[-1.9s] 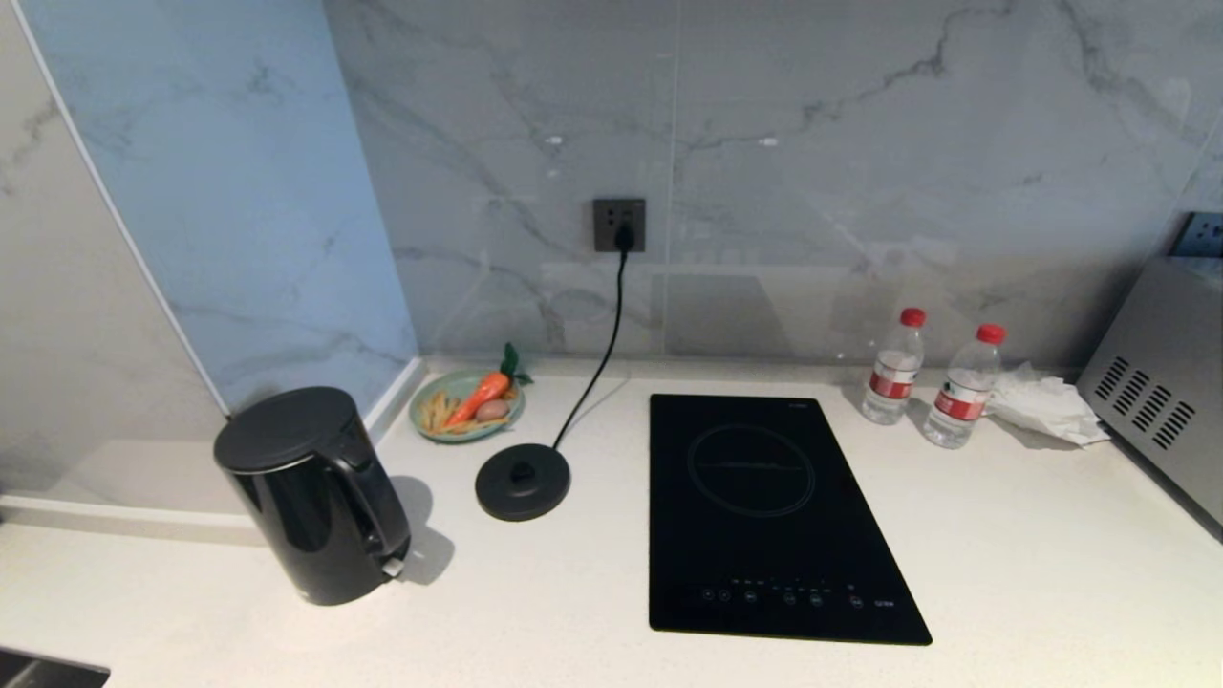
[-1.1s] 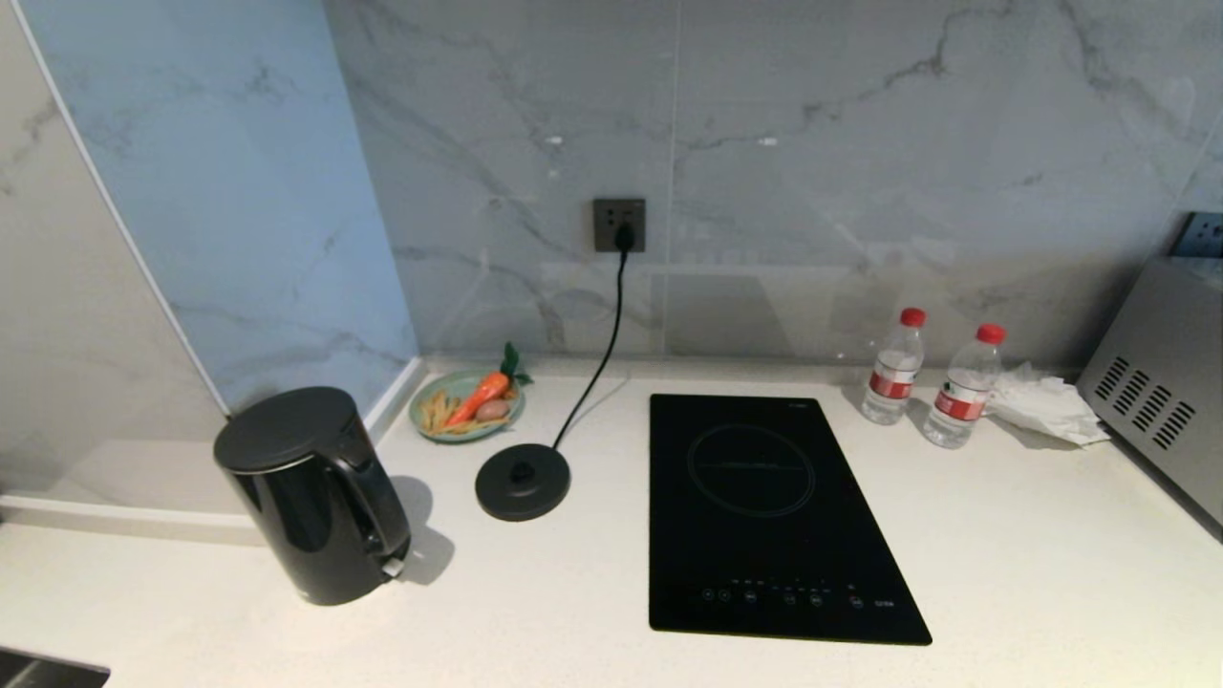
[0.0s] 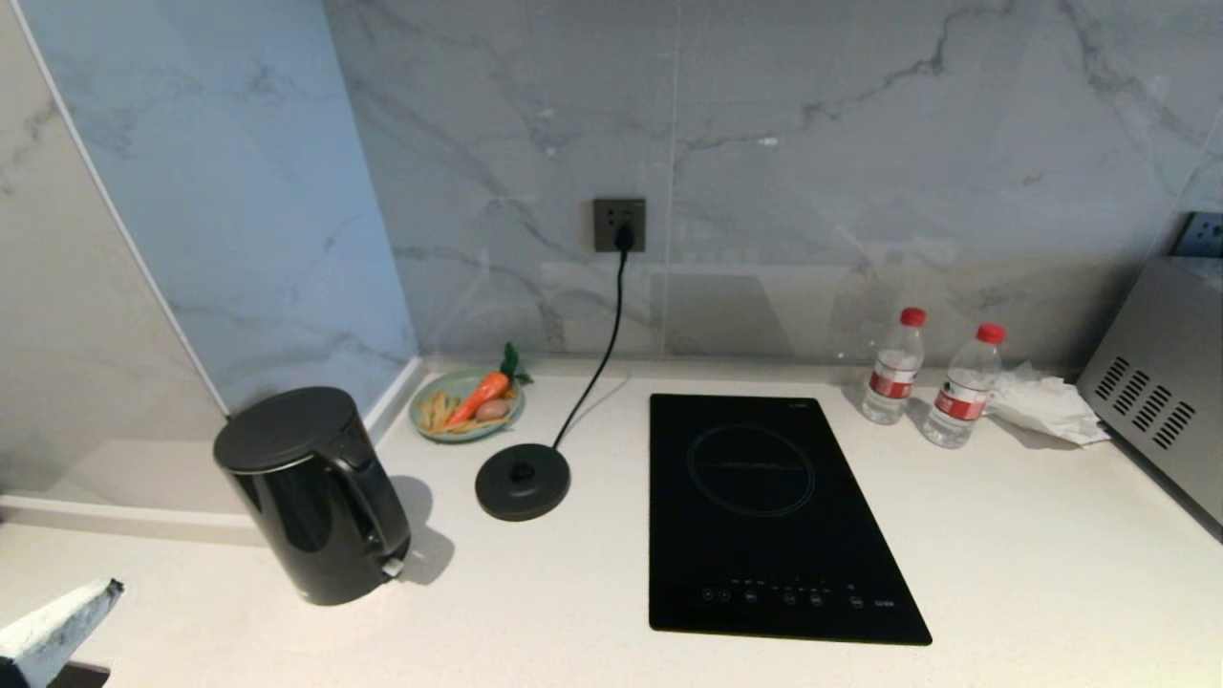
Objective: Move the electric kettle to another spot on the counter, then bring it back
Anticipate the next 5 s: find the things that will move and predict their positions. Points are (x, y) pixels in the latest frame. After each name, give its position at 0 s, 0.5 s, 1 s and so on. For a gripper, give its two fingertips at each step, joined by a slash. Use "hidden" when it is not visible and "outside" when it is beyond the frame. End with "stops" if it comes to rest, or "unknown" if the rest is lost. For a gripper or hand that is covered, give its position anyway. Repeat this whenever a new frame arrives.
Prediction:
robot's left gripper: (110, 577)/(114, 577) (237, 548)/(241, 548) (340, 550)/(343, 550) (388, 513)/(391, 513) (387, 516)/(390, 516) (358, 524)/(415, 520) (359, 495)/(438, 487) (360, 493)/(445, 485) (368, 471)/(454, 461) (371, 455)/(456, 445) (378, 450)/(462, 440)

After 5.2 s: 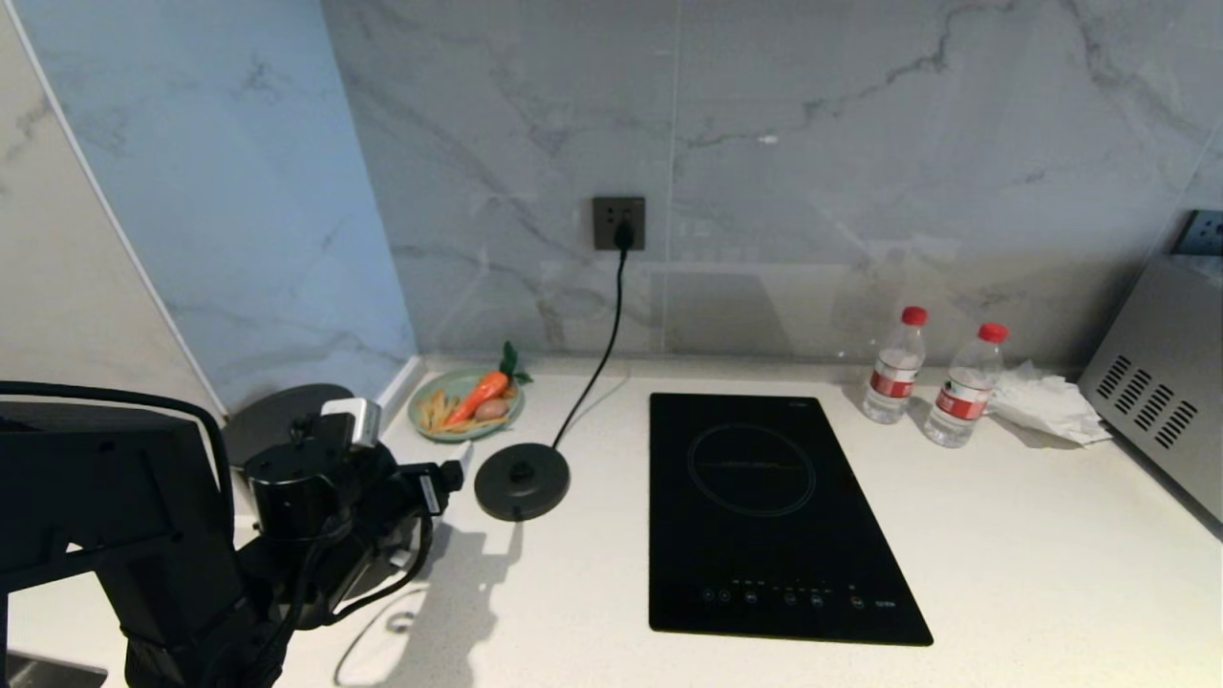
black electric kettle: (317, 491) (320, 492) (328, 496) (331, 498) (333, 501) (335, 500) (346, 483) (373, 448) (409, 421) (452, 407) (480, 403)
robot's left gripper: (379, 450)/(463, 440) (384, 450)/(458, 441) (412, 446)/(433, 443) (414, 444)/(433, 442) (420, 436)/(438, 433) (421, 425)/(440, 423) (432, 402)/(452, 401) (466, 374)/(486, 373) (496, 344)/(517, 343) (534, 334)/(555, 333) (560, 339)/(582, 340)

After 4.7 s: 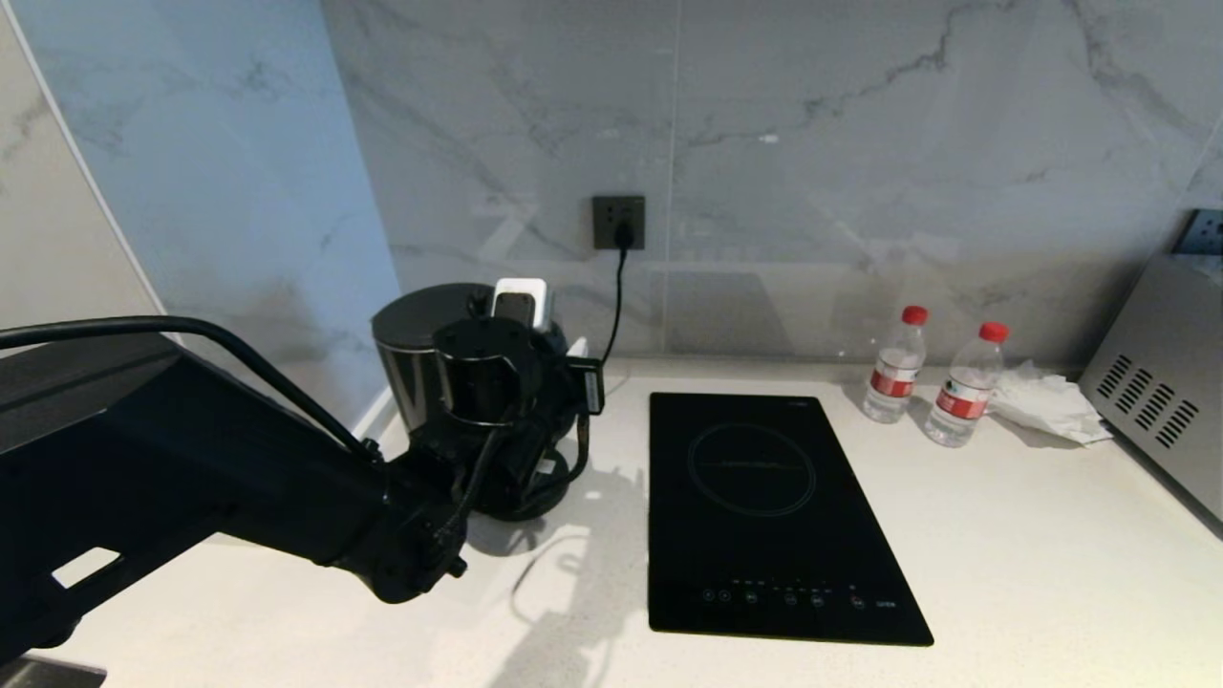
black electric kettle: (474, 399) (483, 405) (486, 409) (496, 422) (504, 441) (506, 444) (511, 445) (517, 444) (511, 446) stops
robot's left gripper: (552, 333)/(574, 333) (563, 341)/(584, 342) (564, 339)/(586, 340) (566, 348)/(587, 349) (572, 372)/(592, 372) (570, 377)/(590, 376) (582, 391)/(600, 391) (590, 384)/(608, 383) (586, 384)/(605, 383) (576, 388)/(594, 388) (576, 391)/(594, 391)

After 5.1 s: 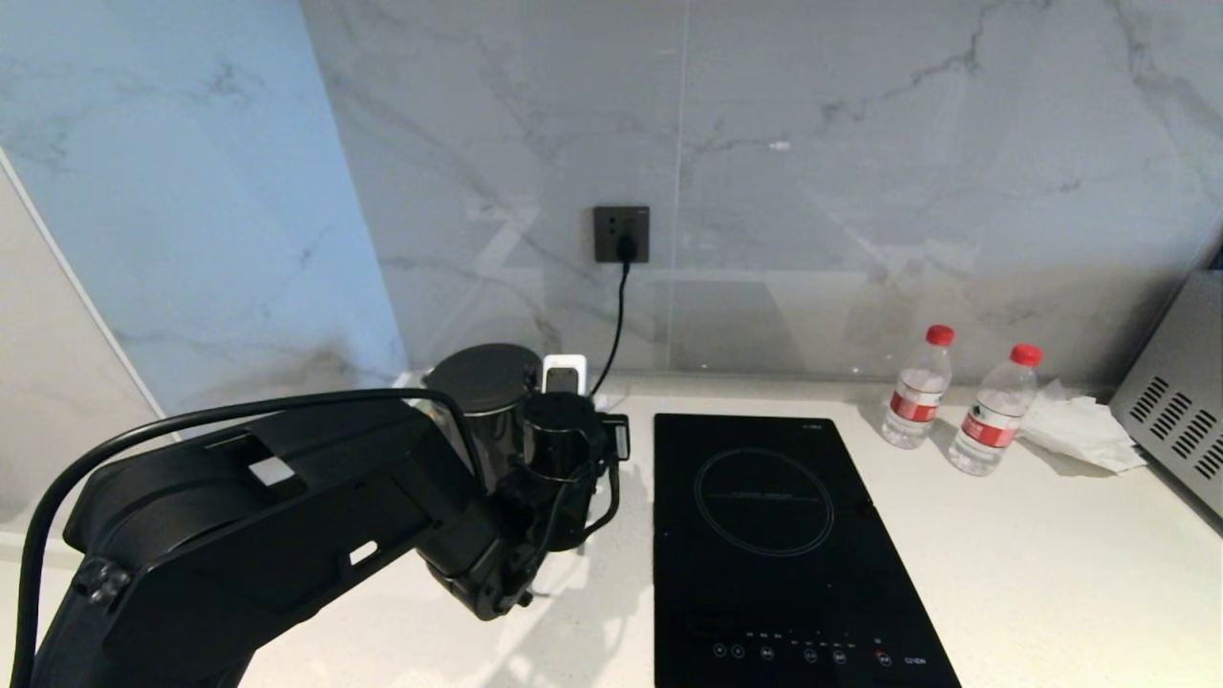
robot's left gripper: (576, 392)/(594, 391) (563, 394)/(612, 393) (553, 406)/(622, 406) (547, 416)/(624, 417) (549, 443)/(632, 447) (540, 457)/(626, 462) (549, 487)/(640, 497) (567, 513)/(653, 529) (585, 514)/(668, 531) (594, 511)/(675, 525) (605, 507)/(685, 513)

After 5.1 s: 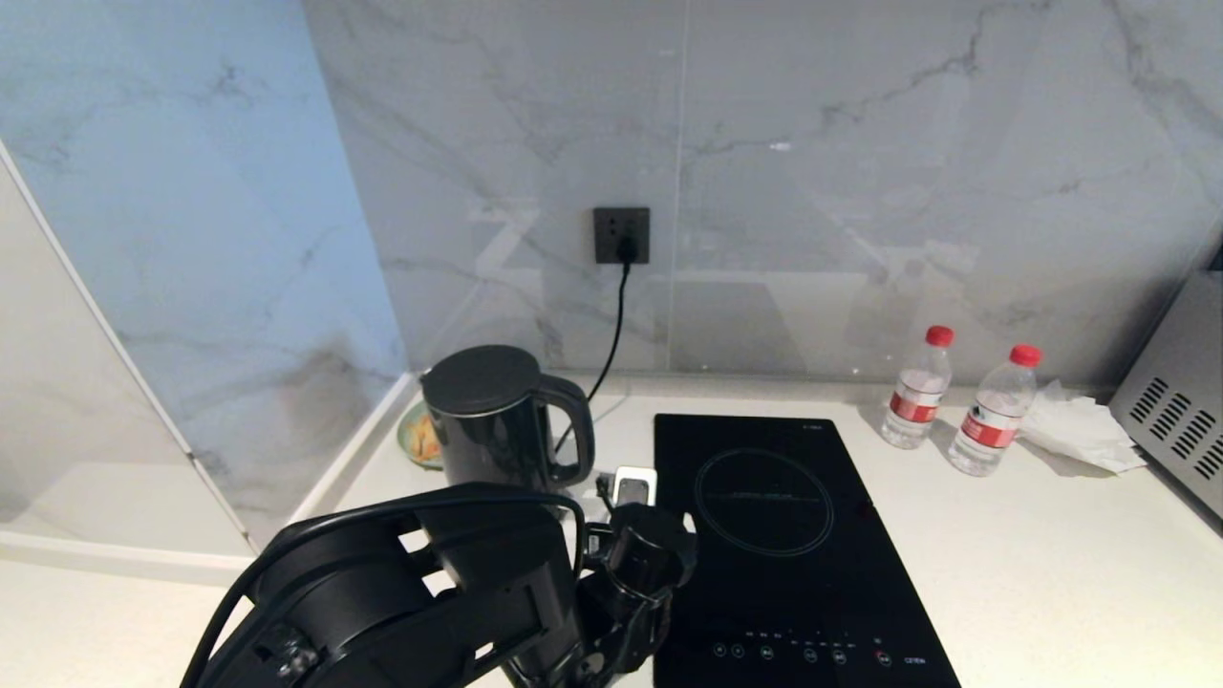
robot's left gripper: (606, 504)/(686, 510) (592, 492)/(669, 493) (580, 493)/(657, 493) (577, 494)/(653, 494) (574, 498)/(650, 498) (571, 499)/(647, 498) (578, 498)/(656, 498) (574, 488)/(650, 485) stops

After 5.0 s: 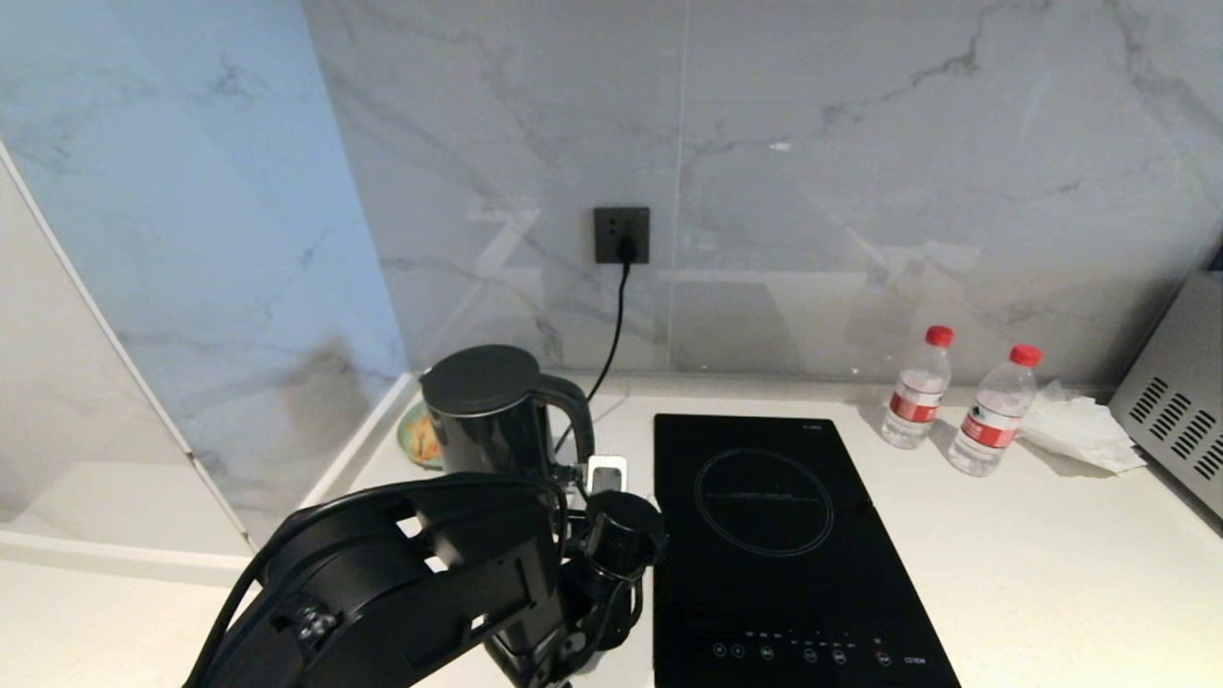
robot's left gripper: (571, 490)/(648, 491) (570, 510)/(648, 515) (568, 524)/(647, 535) (581, 520)/(658, 533) (581, 518)/(658, 524) (588, 509)/(664, 515) (577, 510)/(652, 514) (571, 507)/(646, 510) (571, 505)/(645, 508) (573, 501)/(648, 503) (572, 512)/(647, 516)

